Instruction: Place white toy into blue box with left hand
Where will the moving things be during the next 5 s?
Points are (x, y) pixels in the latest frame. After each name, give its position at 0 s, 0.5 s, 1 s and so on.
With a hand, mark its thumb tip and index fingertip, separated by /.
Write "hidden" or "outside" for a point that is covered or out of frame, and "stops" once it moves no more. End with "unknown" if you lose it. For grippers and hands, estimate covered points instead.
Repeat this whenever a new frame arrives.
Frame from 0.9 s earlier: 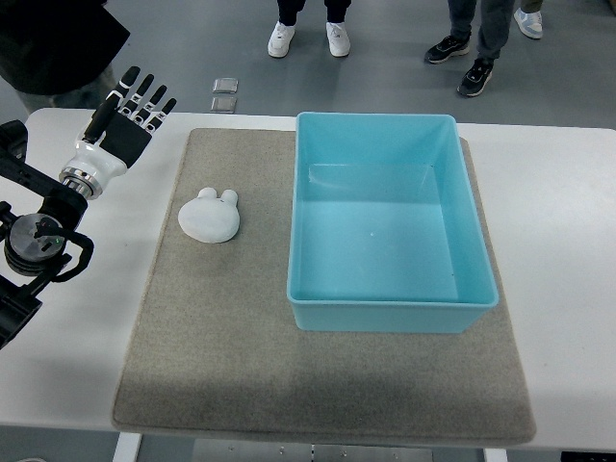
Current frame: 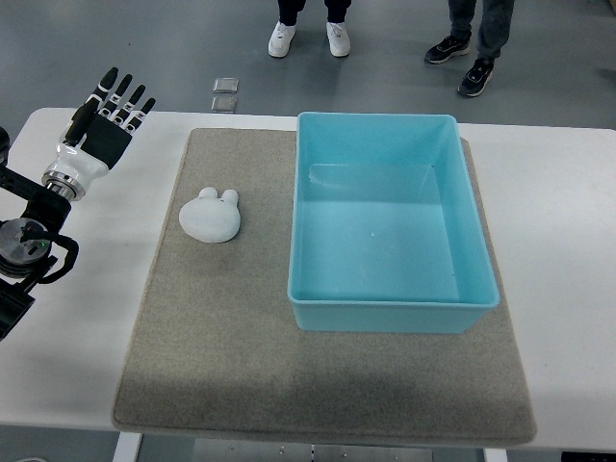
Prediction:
black and white robot hand: (94, 100)/(115, 69) (102, 106)/(124, 72) (120, 100)/(140, 72) (125, 102)/(146, 72) (183, 133)/(177, 75) (201, 182)/(204, 114) (207, 205)/(217, 134) (204, 225)/(228, 154) (200, 241)/(233, 174) (198, 245)/(229, 190) (205, 225)/(213, 178)

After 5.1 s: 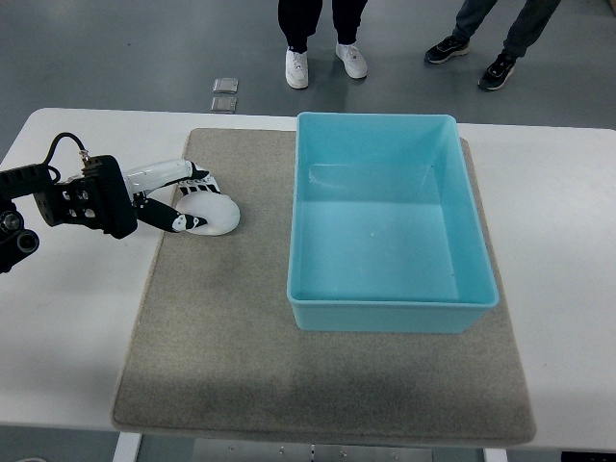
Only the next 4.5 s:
white plush bunny toy: (208, 211) (206, 134) (314, 172) (361, 221) (368, 261) (384, 274) (398, 275) stops
black and white robot hand: (206, 222)/(211, 176) (204, 146)/(206, 95) (307, 183)/(324, 127) (351, 232)/(377, 177) (348, 267)/(407, 201) (311, 170)/(334, 102) (248, 70)/(221, 31) (194, 83)/(175, 65) (160, 86)/(147, 80) (157, 81)/(143, 76)

